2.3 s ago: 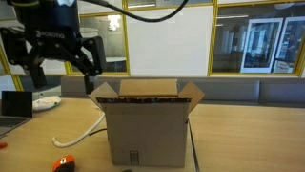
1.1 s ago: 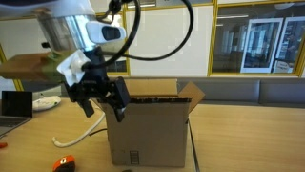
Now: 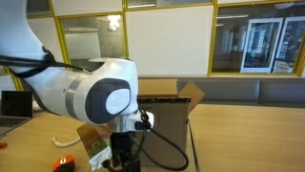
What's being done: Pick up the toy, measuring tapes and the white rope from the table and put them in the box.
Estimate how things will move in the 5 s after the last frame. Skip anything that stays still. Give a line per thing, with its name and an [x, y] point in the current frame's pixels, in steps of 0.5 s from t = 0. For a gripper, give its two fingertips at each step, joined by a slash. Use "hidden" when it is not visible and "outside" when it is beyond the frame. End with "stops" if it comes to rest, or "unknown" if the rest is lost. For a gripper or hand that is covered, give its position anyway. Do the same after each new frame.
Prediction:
red and white plush radish toy: hidden hidden hidden hidden hidden hidden hidden [171, 141] [162, 87] [131, 48] [116, 48]
gripper: outside/[117, 167] outside outside outside outside outside outside [177, 142]/[177, 138] [173, 86]/[172, 83] [128, 35]/[127, 34] [125, 41]/[123, 39]

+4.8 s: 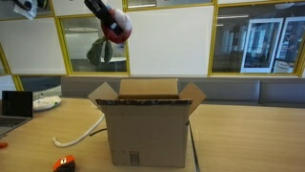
red and white plush radish toy: [112, 34] [123, 69] [137, 89] [144, 95] [146, 101] [146, 106] hidden hidden hidden hidden hidden
gripper: [120, 32]/[119, 30] [132, 66]/[130, 63] [142, 93]/[141, 91] [148, 98]/[147, 96] [150, 104]/[147, 101] [151, 109]/[144, 101] [155, 97]/[146, 91] [143, 58]/[132, 58] [92, 55]/[80, 55] [64, 91]/[52, 86] [69, 119]/[62, 109]

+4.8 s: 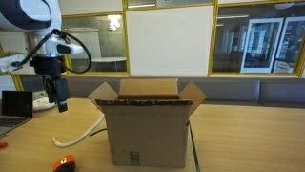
gripper: [64, 110]/[54, 103] [73, 133]/[72, 121] [65, 148]/[68, 134] [46, 156]/[51, 140] [45, 165]/[48, 149] [50, 169]/[52, 154] [60, 168]/[61, 153] [60, 170]/[62, 156] outside/[62, 158] outside/[62, 161] outside/[63, 161]

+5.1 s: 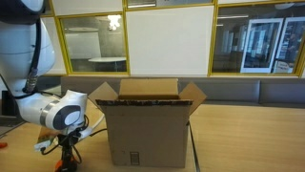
orange and black measuring tape: [66, 166] [70, 154] [70, 130] [64, 96] [72, 58] [97, 53] [126, 73] [141, 84] hidden hidden hidden
gripper: outside/[64, 161] [70, 162]/[69, 151] [70, 136]/[67, 127] [65, 102]/[62, 95] [61, 55]/[62, 52] [109, 44]/[107, 42] [140, 73]/[137, 67] [139, 101]/[136, 94] [139, 121]/[136, 111] [142, 112]/[138, 103] [132, 74]/[127, 70]

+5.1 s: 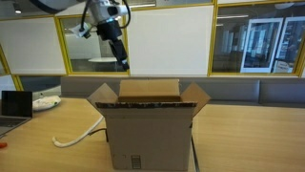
gripper: [128, 69]/[123, 66] [76, 50]/[71, 49] [56, 78]/[49, 73] [75, 105]/[69, 99] [94, 119]/[91, 110] [103, 118]/[102, 111] [98, 123]/[97, 116] [90, 123]/[89, 118] [93, 133]/[92, 128] [103, 129]/[102, 124] [111, 131]/[109, 126]

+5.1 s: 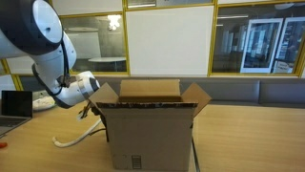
black measuring tape with strap: [113, 135] [113, 135] [113, 135] [108, 116] [100, 93] [89, 66] [109, 56] [141, 77] hidden hidden hidden
gripper: [111, 132]/[109, 127] [113, 137]/[110, 133] [112, 137]/[110, 135] [111, 123]/[109, 121] [99, 97]/[97, 95] [90, 68]/[88, 66] [112, 53]/[112, 52] [140, 84]/[139, 80] [138, 111]/[137, 107] [136, 120]/[135, 111] [135, 104]/[132, 95]

